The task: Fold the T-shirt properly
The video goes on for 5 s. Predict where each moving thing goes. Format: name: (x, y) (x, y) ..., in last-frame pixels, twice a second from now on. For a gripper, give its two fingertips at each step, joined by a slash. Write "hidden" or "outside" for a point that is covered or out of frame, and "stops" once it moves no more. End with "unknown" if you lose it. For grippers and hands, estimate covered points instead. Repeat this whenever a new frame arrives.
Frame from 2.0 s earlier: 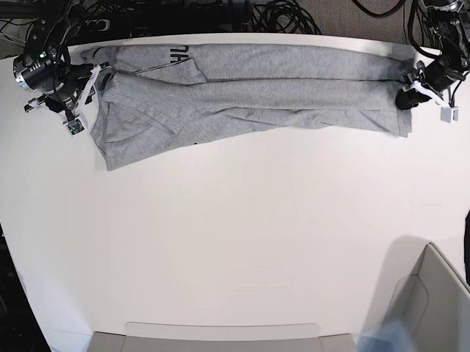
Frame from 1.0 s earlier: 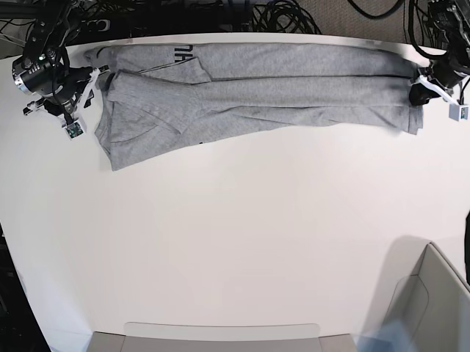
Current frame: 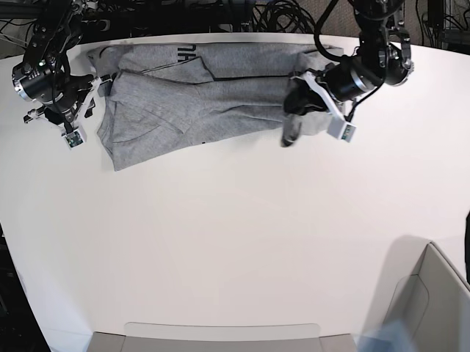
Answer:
grey T-shirt with black lettering: (210, 95) (204, 95) (205, 95) (205, 95) (204, 95) (203, 95) (205, 94) (208, 94) (202, 101) (196, 109) (189, 116)
robot's left gripper: (303, 99)/(301, 97) (252, 96)/(250, 95) (251, 92)/(245, 89) (242, 89)/(235, 85) (286, 91)/(285, 91) (284, 85)/(284, 85) (284, 85)/(283, 84) (284, 85)/(283, 84) (284, 84)/(283, 84) (283, 84)/(283, 84) (302, 77)/(301, 77)
robot's right gripper: (85, 113)/(75, 117) (85, 112)/(74, 116) (85, 112)/(74, 116) (85, 110)/(74, 114) (68, 115)/(59, 117) (86, 103)/(73, 107) (103, 98)/(92, 98) (132, 101)/(122, 102) (147, 99)/(145, 99) (100, 140)/(98, 140) (103, 144)/(101, 145)

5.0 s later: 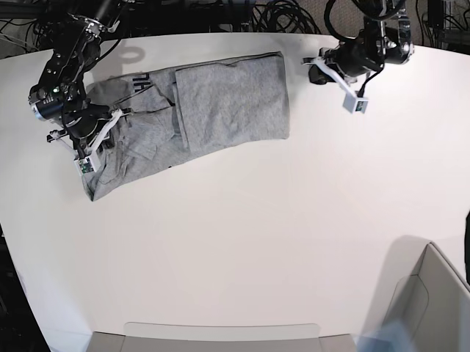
grey T-shirt with black lettering: (189, 116) (209, 111) (228, 106) (242, 100) (254, 94) stops
robot's left gripper: (302, 77)/(301, 77) (346, 64)/(346, 64) (346, 66)/(346, 66) (345, 64)/(345, 64) (344, 66)/(344, 66) (344, 66)/(344, 66) (344, 66)/(344, 66) (344, 107)/(343, 107) (301, 108)/(297, 107) (289, 98)/(285, 96) (279, 82)/(273, 78)
robot's right gripper: (103, 144)/(101, 145) (183, 136)/(180, 138) (247, 110)/(244, 112) (263, 90)/(261, 93) (278, 86)/(276, 89) (284, 69)/(275, 87) (289, 78)/(280, 101) (201, 154)/(200, 155) (171, 119)/(167, 122) (169, 112)/(165, 115) (165, 112)/(161, 114)

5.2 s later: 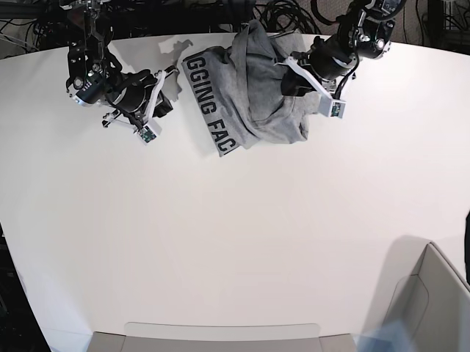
grey T-shirt with black lettering: (253, 91) (254, 89) (256, 89) (271, 95) (304, 122) (296, 128) (299, 132) (313, 131) (319, 127) (321, 129) (324, 135)
robot's left gripper: (282, 86)/(275, 84) (325, 93)/(318, 94) (316, 91)/(309, 92) (352, 92)/(346, 94) (348, 89)/(342, 92) (323, 104)/(316, 105) (291, 91)/(290, 91) (348, 103)/(348, 103) (351, 142)/(351, 142) (348, 105)/(347, 105) (369, 127)/(369, 128)
robot's right gripper: (164, 113)/(160, 115) (178, 105)/(175, 108) (190, 107)/(187, 110) (227, 88)/(225, 92) (270, 137)/(267, 139) (246, 189)/(243, 190) (188, 160)/(187, 161) (252, 107)/(251, 108) (256, 142)/(256, 142) (281, 170)/(281, 170) (265, 155)/(265, 155)

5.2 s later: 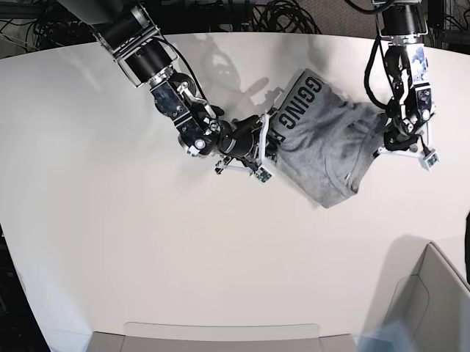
grey T-shirt with black lettering: (325, 138) (327, 139) (329, 141) (338, 149) (348, 158) (367, 164) (391, 165) stops
robot's left gripper: (385, 139)/(384, 140) (360, 121)/(359, 121) (309, 92)/(309, 92) (367, 121)/(367, 121) (321, 132)/(320, 132) (376, 131)/(375, 132) (384, 144)/(383, 144) (452, 185)/(452, 185) (446, 101)/(446, 101) (416, 39)/(416, 39) outside
robot's right gripper: (264, 151)/(263, 151) (271, 178)/(270, 178) (251, 150)/(251, 150) (269, 138)/(269, 138) (180, 161)/(180, 161) (172, 150)/(172, 150) (172, 159)/(172, 159) (161, 168)/(161, 168) (162, 68)/(162, 68) outside outside

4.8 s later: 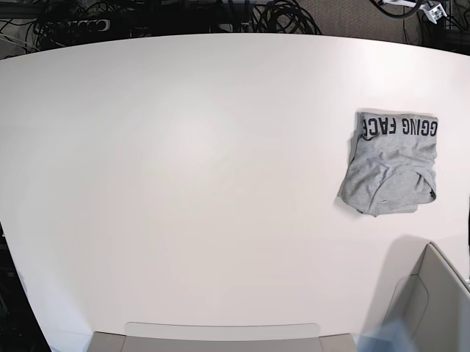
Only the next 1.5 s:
robot's left gripper: (404, 7)/(403, 7) outside outside outside

